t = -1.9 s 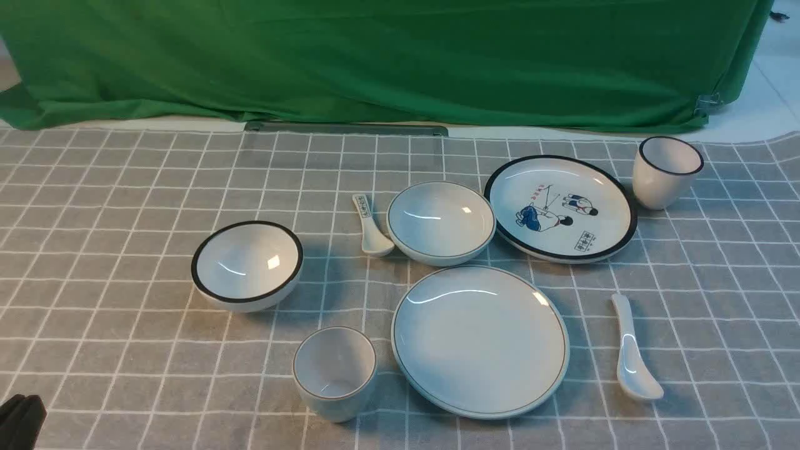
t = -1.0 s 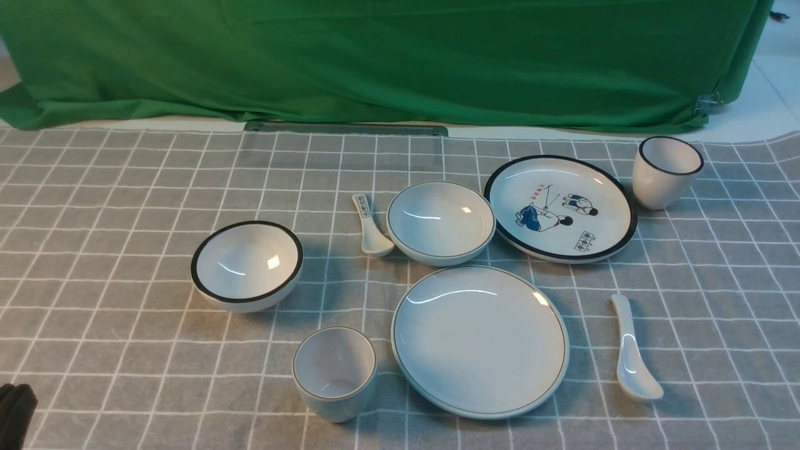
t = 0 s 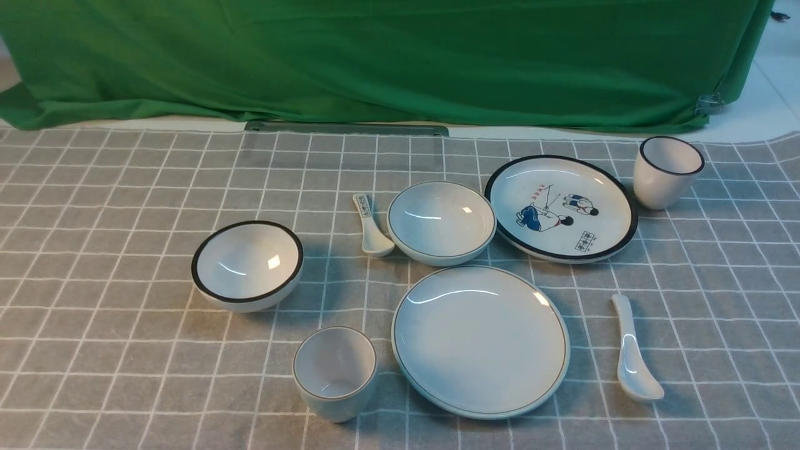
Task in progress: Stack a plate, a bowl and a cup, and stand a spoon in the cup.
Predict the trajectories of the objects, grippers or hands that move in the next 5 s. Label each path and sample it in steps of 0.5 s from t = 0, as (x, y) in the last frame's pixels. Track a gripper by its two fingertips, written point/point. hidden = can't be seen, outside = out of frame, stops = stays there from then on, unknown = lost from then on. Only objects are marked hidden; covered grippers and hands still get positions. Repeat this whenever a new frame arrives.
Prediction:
white bowl with thin rim: (440, 224) (440, 224) (441, 223) (443, 223) (445, 223) (462, 250) (487, 295) (487, 312) (481, 313) stops
robot's left gripper: outside (277, 252)/(277, 252) (378, 178)/(387, 179) (374, 203)/(416, 206) (393, 221)/(411, 222) (402, 173)/(404, 173) (443, 239)/(446, 240) (438, 293)/(441, 294) (428, 296)/(449, 302) (325, 244)/(343, 248) (294, 313)/(323, 321)
robot's right gripper: outside outside outside outside outside outside outside outside outside (797, 398)/outside (795, 395)/outside

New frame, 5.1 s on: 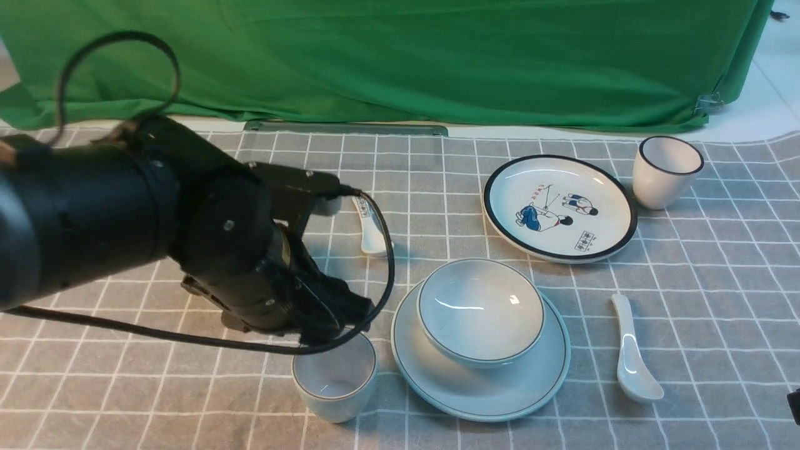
white cup with thin rim: (334, 374) (360, 331) (426, 290) (465, 291) (479, 292) stops
plain white ceramic spoon: (635, 350) (635, 350) (635, 350) (635, 350) (635, 350) (635, 350) (635, 350) (635, 350) (645, 352) (645, 301) (502, 163)
robot's left gripper: (289, 321)/(329, 331) (314, 356)/(326, 359) (409, 225)/(412, 225) (435, 282)/(438, 282) (442, 276)/(460, 279) (425, 189)/(442, 193) (315, 224)/(316, 225) (259, 335)/(260, 335) (256, 346)/(257, 346) (255, 345)/(256, 345) (250, 335)/(251, 336)
robot's right gripper: (795, 395)/outside (794, 396)/outside (793, 396)/outside (793, 395)/outside (793, 395)/outside outside (696, 288)/(715, 284) (621, 311)/(658, 305) (600, 327)/(636, 323) (614, 295)/(629, 293) (468, 81)/(485, 77)

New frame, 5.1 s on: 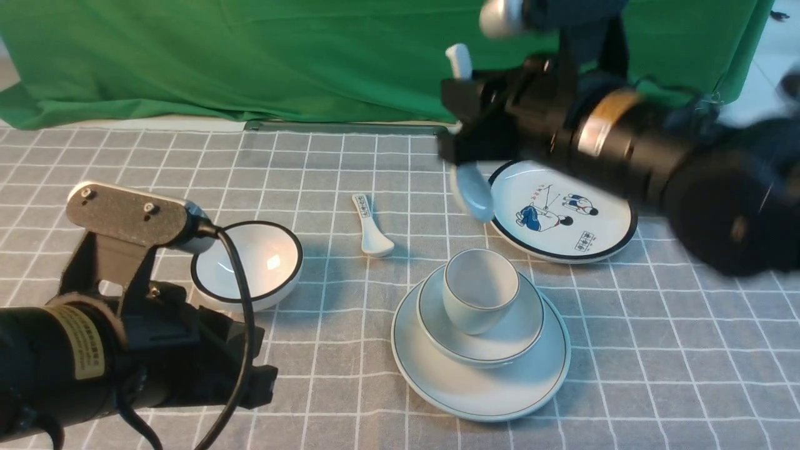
plain white ceramic spoon: (468, 135) (468, 183) (476, 220) (473, 242) (467, 259) stops
robot's left gripper: (249, 336)/(250, 337) (247, 327)/(248, 328) (247, 329)/(248, 330) (246, 330)/(248, 331) (246, 330)/(247, 331) (247, 337)/(248, 337) (165, 292)/(166, 292) outside/(1, 367) (4, 404)/(5, 404) stops
robot's right gripper: (440, 85)/(458, 78) (455, 133)/(473, 125) (458, 176)/(475, 168) (454, 199)/(471, 191) (458, 224)/(482, 211) (518, 229)/(532, 221) (775, 172)/(777, 170) outside outside outside outside

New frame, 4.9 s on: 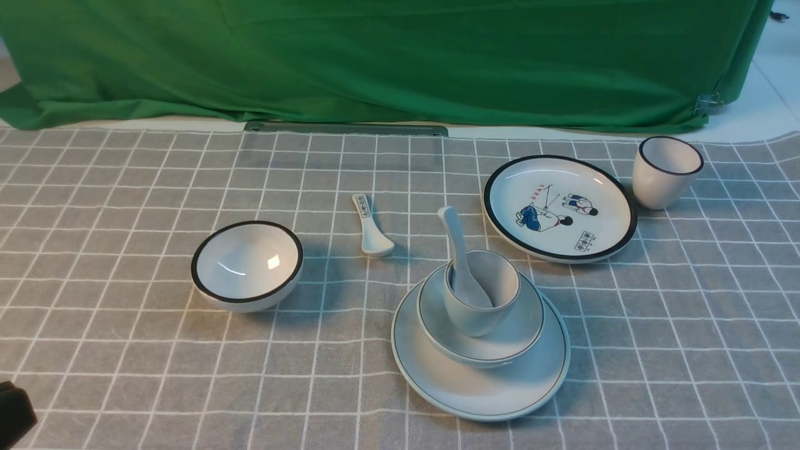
robot's left gripper: (3, 402)/(5, 402) (3, 401)/(4, 402) (5, 340)/(6, 341) (35, 415)/(37, 415) (30, 411)/(31, 411) stops
robot's right gripper: outside outside outside outside outside outside outside outside (778, 407)/outside outside outside

